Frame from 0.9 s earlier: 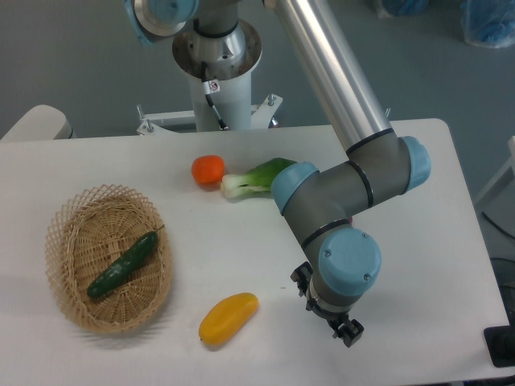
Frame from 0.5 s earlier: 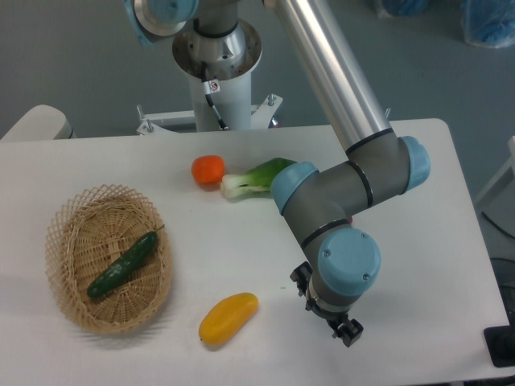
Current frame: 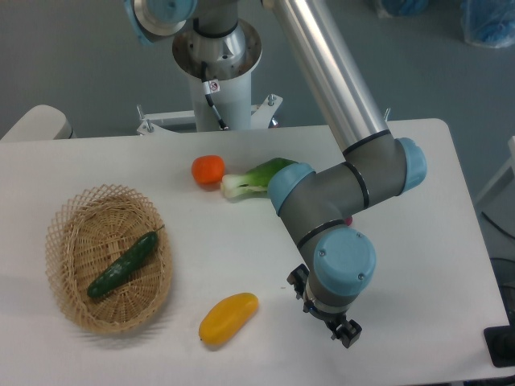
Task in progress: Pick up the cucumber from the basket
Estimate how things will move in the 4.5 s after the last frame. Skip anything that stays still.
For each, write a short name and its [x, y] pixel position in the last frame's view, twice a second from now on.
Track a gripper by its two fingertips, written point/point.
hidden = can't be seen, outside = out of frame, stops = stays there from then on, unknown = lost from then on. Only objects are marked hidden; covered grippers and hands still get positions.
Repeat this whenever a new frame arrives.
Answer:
dark green cucumber: [124, 265] [124, 265] [124, 265] [124, 265] [124, 265] [124, 265] [123, 268] [164, 280] [238, 300] [307, 318]
gripper: [336, 335]/[304, 297] [317, 319]/[283, 284] [232, 281]/[202, 247] [157, 267]/[125, 237] [143, 271]/[111, 247] [138, 272]/[118, 257] [129, 270]/[121, 263] [150, 278]/[140, 272] [243, 298]/[233, 290] [316, 322]/[306, 313]

